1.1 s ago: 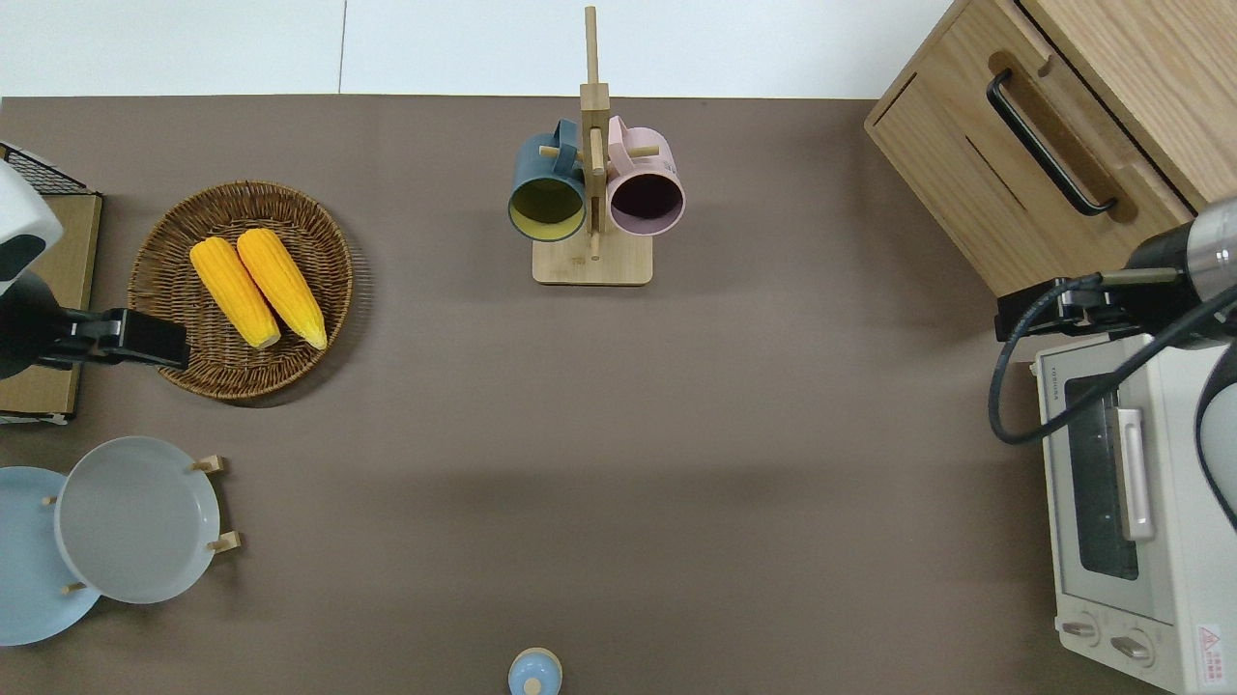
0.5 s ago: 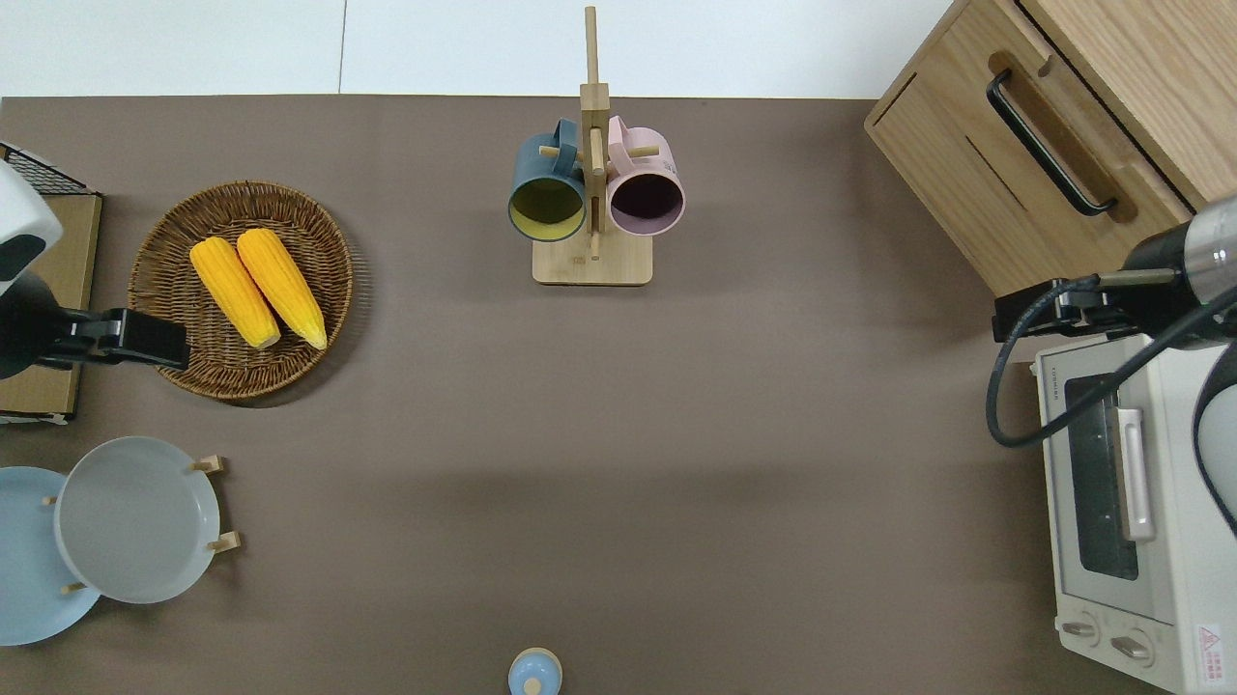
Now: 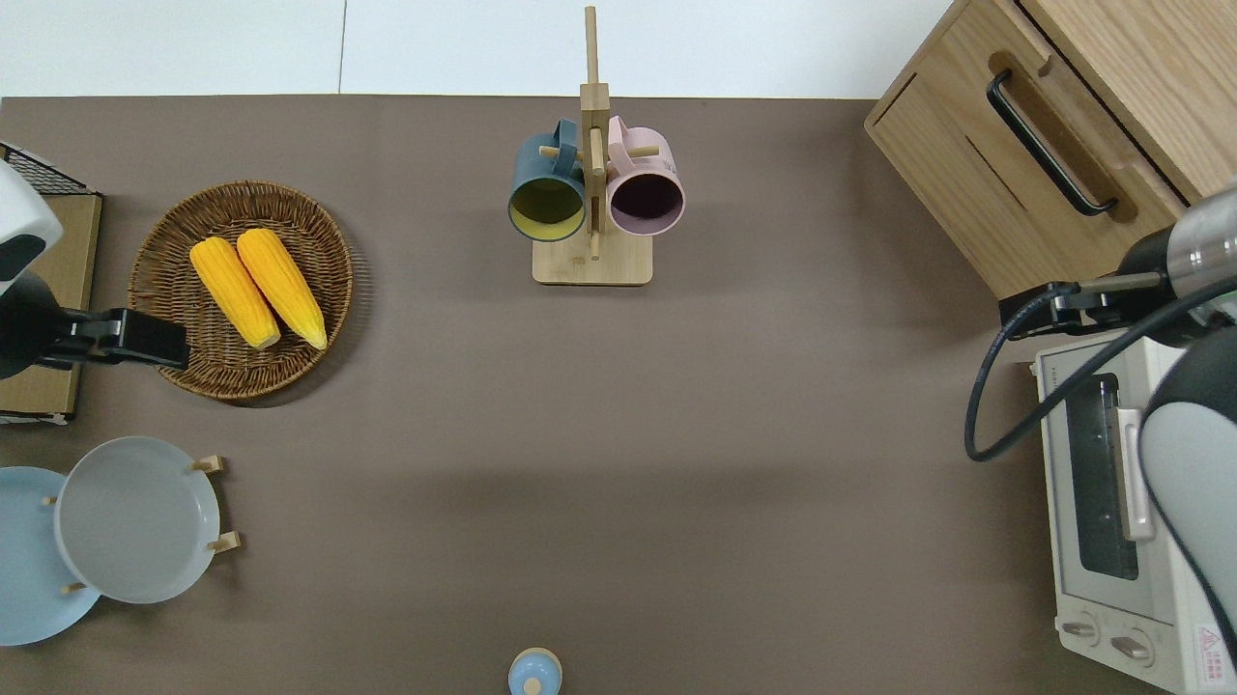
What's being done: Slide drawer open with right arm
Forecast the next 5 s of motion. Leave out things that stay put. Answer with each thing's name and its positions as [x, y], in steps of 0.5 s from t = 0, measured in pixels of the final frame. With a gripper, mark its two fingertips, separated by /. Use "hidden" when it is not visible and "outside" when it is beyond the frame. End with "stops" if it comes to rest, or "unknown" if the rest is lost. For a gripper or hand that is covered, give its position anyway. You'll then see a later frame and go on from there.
wooden drawer with black handle: [1167, 71] [1167, 71] [1167, 71] [1167, 71] [1167, 71] [1167, 71] [1167, 71] [1167, 72] [1154, 79] [1107, 110] [1063, 139]
small green packet: hidden hidden hidden hidden hidden hidden hidden hidden hidden [1053, 181] [1015, 207]
right gripper: [1001, 309]/[1005, 326] [1058, 224]/[1049, 240] [1114, 140]/[1092, 154] [1121, 107]/[1095, 121] [1096, 107]/[1071, 122] [1071, 108]/[1047, 123] [1073, 102]/[1049, 120] [1056, 119]/[1048, 127] [1036, 135]/[1030, 143] [985, 168]/[979, 175] [939, 197]/[935, 205]

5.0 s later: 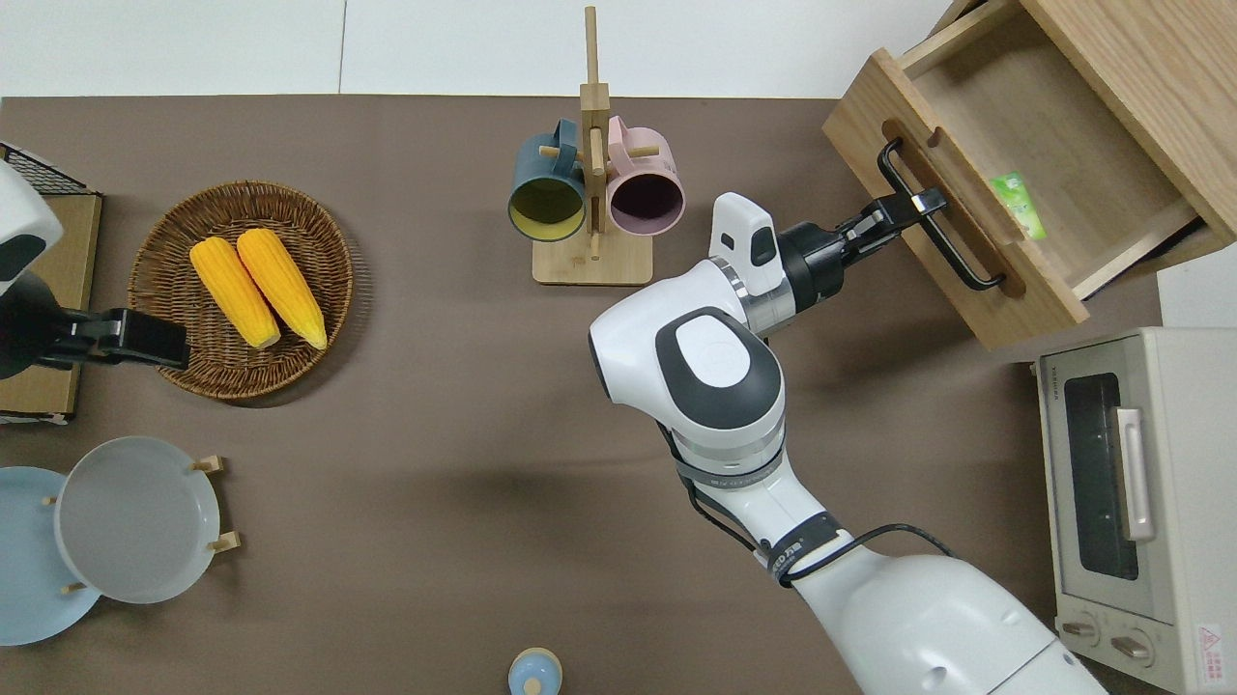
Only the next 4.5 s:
wooden drawer with black handle: [1063, 139] [1026, 163] [978, 195] stops
small green packet: [1015, 207] [978, 230] [928, 265] stops
right gripper: [939, 197]/[935, 205] [900, 221]/[897, 229] [848, 257]/[844, 265] [843, 256]/[838, 265] [840, 252]/[829, 265] [839, 251]/[827, 265] [810, 286]/[798, 297] [821, 306]/[807, 315] [886, 309]/[879, 323] [954, 311]/[956, 330]

